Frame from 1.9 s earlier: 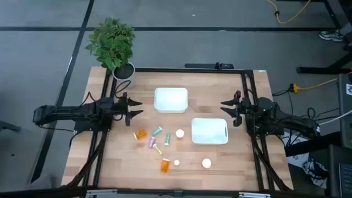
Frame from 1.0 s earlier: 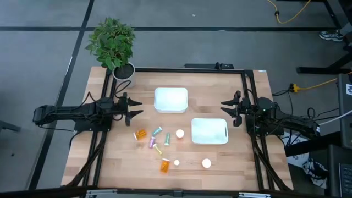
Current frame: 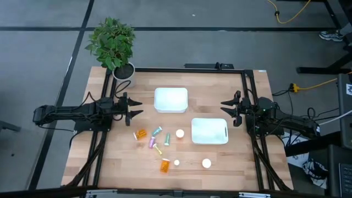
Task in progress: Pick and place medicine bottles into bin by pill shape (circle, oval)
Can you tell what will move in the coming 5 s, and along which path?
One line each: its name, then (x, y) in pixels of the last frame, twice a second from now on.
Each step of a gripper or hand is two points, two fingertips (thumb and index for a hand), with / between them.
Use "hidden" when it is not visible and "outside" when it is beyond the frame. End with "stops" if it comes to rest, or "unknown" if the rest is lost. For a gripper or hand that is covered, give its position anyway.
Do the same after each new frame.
robot's left gripper: (143, 104)/(144, 111) (143, 104)/(144, 111) (143, 104)/(144, 111) (142, 102)/(143, 108) (141, 100)/(143, 106) (141, 99)/(143, 106) (140, 96)/(142, 102) stops

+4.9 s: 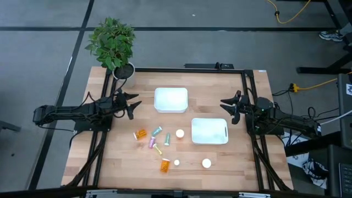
robot's right gripper: (220, 105)/(221, 101) (220, 106)/(220, 102) (222, 105)/(222, 98) (224, 110)/(222, 103) (215, 110)/(214, 102) (189, 121)/(187, 112) (182, 137)/(179, 129) (180, 138)/(179, 129) (177, 139)/(175, 130) (177, 140)/(176, 129) (179, 136)/(179, 126)

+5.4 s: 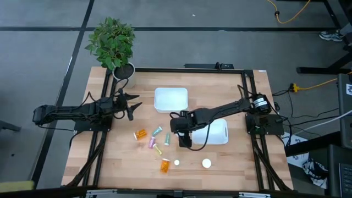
green and yellow box: (15, 190) (54, 109) (69, 28) (84, 21) hidden hidden hidden hidden hidden hidden hidden
human hand: outside (42, 106)/(44, 112) (66, 31)/(69, 37) (78, 17)/(76, 24) outside outside outside outside outside outside outside
robot's right gripper: (179, 138)/(180, 127) (179, 139)/(180, 128) (179, 139)/(179, 129) (179, 138)/(180, 131) (173, 124)/(173, 117) (173, 104)/(174, 97) stops

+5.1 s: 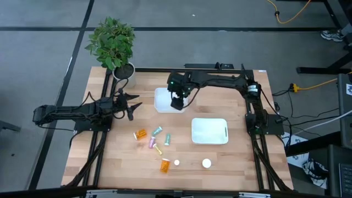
orange pill bottle with white cap: (206, 163) (206, 163) (206, 163) hidden hidden hidden hidden hidden hidden hidden (164, 103)
robot's right gripper: (175, 103)/(178, 96) (194, 120)/(196, 111) (214, 154)/(216, 144) (214, 168)/(213, 158) (212, 169)/(210, 159) (207, 170)/(206, 160) (204, 168)/(203, 158) (205, 167)/(204, 159) (195, 163)/(192, 154) (174, 124)/(173, 115) (166, 101)/(166, 94)

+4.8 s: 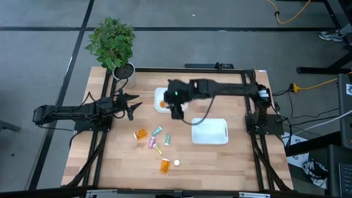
orange pill bottle with white cap: (164, 103) (165, 103) (166, 103) (171, 105) (171, 105) hidden hidden hidden (171, 105) stops
robot's left gripper: (140, 97)/(142, 103) (140, 97)/(143, 103) (140, 97)/(143, 103) (140, 97)/(143, 103) (140, 97)/(143, 103) (140, 97)/(143, 103) (140, 97)/(143, 103) (140, 97)/(143, 103) (140, 97)/(143, 103) (144, 110)/(143, 117) (146, 119)/(146, 126)
robot's right gripper: (166, 108)/(166, 100) (164, 102)/(165, 95) (167, 105)/(168, 99) (172, 106)/(172, 100) (171, 106)/(172, 100) (171, 107)/(172, 99) (171, 106)/(172, 99) (173, 119)/(173, 110) (194, 145)/(192, 136) (201, 155)/(199, 145) (203, 163)/(202, 153)

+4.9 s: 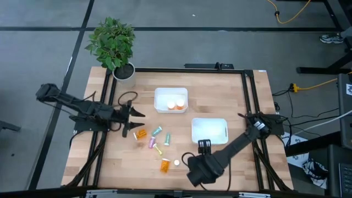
robot's left gripper: (146, 117)/(145, 124) (143, 126)/(145, 133) (138, 132)/(138, 139) (137, 133)/(138, 139) (140, 132)/(142, 139) (140, 132)/(141, 139) (140, 131)/(141, 139) (139, 131)/(141, 140) (135, 123)/(138, 132) (135, 113)/(139, 121) (134, 103)/(139, 110)
robot's right gripper: (203, 163)/(202, 153) (203, 162)/(204, 152) (202, 162)/(202, 152) (202, 162)/(202, 152) (202, 162)/(202, 152) (201, 162)/(202, 152) (201, 162)/(202, 152) (200, 160)/(200, 150) (182, 152)/(179, 142) (154, 148)/(151, 138) (145, 145)/(142, 136)

